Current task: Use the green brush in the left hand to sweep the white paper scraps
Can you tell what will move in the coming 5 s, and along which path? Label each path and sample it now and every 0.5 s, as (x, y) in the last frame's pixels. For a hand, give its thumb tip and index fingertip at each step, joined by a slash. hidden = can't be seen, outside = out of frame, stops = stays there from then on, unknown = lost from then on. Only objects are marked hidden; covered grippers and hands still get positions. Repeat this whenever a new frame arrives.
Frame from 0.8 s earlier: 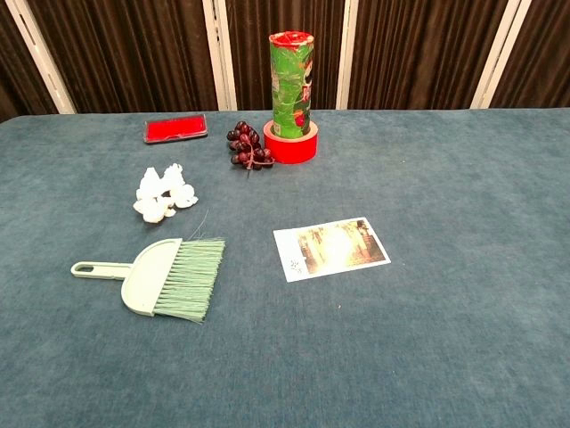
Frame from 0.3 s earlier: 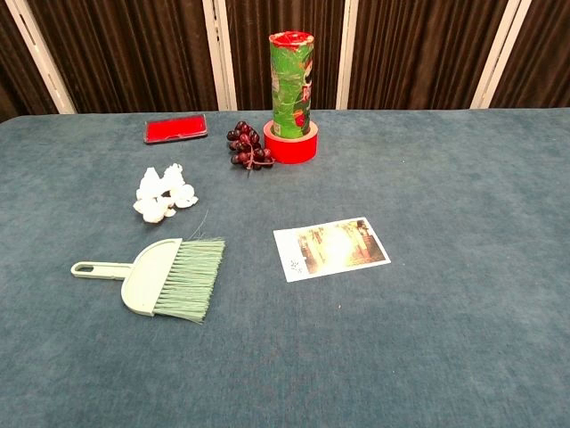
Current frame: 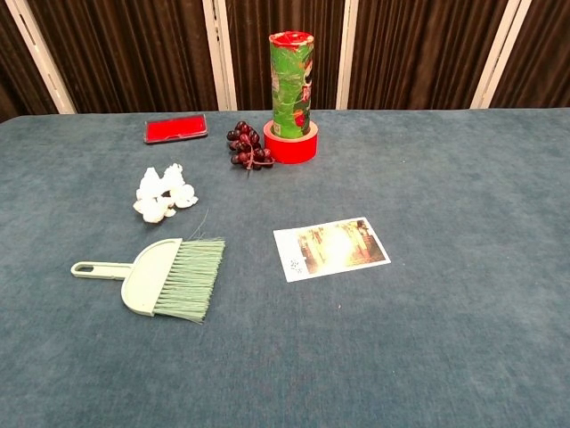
green hand brush: (159, 278) (159, 278) (159, 278) (159, 278) (159, 278) (159, 272) (201, 205) (216, 206) (105, 164) (83, 154) (126, 178)
white paper scrap: (154, 209) (154, 209) (154, 209) (154, 209) (154, 209) (154, 209) (154, 209) (154, 209) (112, 208) (90, 207) (95, 207)
white paper scrap: (150, 185) (150, 185) (150, 185) (150, 185) (150, 185) (150, 185) (150, 185) (150, 185) (126, 187) (114, 193) (116, 202)
white paper scrap: (173, 177) (173, 177) (173, 177) (173, 177) (173, 177) (173, 177) (173, 177) (173, 177) (148, 177) (134, 177) hidden
white paper scrap: (183, 196) (183, 196) (183, 196) (183, 196) (183, 196) (183, 196) (183, 196) (183, 196) (166, 202) (155, 205) (151, 204)
robot hand with orange fingertips: outside outside outside (82, 277)/(98, 250) (94, 288)/(107, 262) (94, 267)/(103, 249) (137, 193)/(144, 175) (161, 192)/(166, 177) outside outside (64, 162)/(71, 146)

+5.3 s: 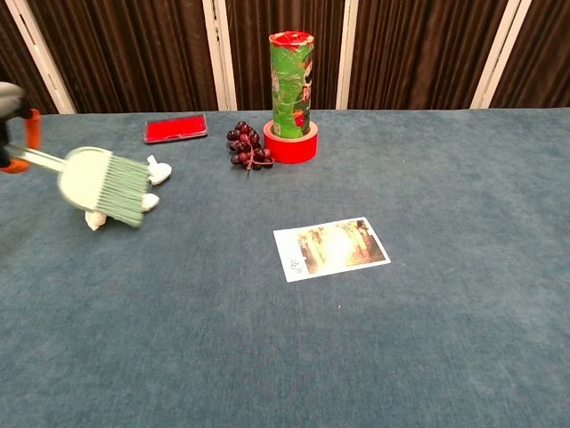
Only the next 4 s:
green hand brush: (89, 181) (0, 128) (82, 140) (143, 160) (60, 154) (16, 148) (59, 209) (102, 292) (105, 303)
white paper scrap: (95, 207) (44, 218) (27, 230) (37, 226) stops
white paper scrap: (158, 171) (162, 172) (162, 172) (162, 172) hidden (105, 169) stops
white paper scrap: (144, 202) (100, 190) stops
robot hand with orange fingertips: (27, 165)/(34, 150) outside outside (85, 153)/(88, 138) (62, 165)/(65, 150) outside outside (11, 283)/(27, 243) outside

